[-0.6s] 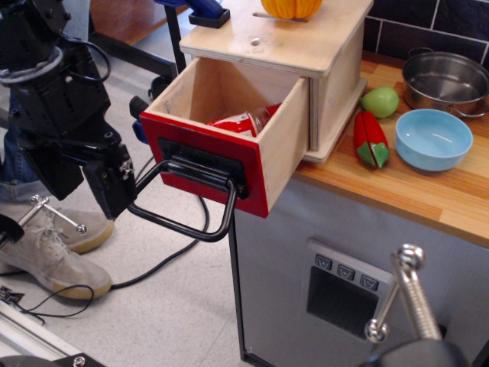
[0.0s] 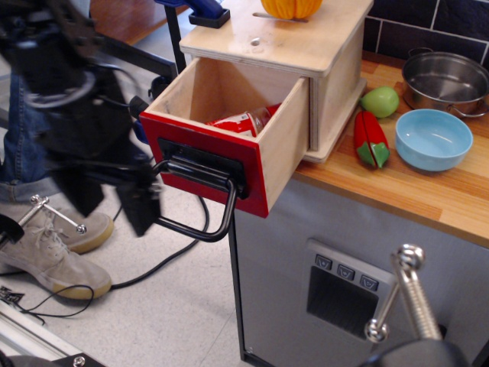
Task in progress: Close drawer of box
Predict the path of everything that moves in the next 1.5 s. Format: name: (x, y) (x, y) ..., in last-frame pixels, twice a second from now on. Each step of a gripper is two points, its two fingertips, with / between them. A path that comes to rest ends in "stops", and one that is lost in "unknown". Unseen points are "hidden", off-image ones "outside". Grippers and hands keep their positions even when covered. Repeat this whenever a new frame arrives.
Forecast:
red-fronted wooden drawer: (225, 136) (229, 131) (248, 107) (267, 86)
red ketchup bottle: (241, 125) (245, 121) (260, 101) hidden
black robot gripper: (89, 211)/(140, 232) (136, 176)/(189, 190) (165, 133)/(217, 144) (190, 96)/(239, 106)

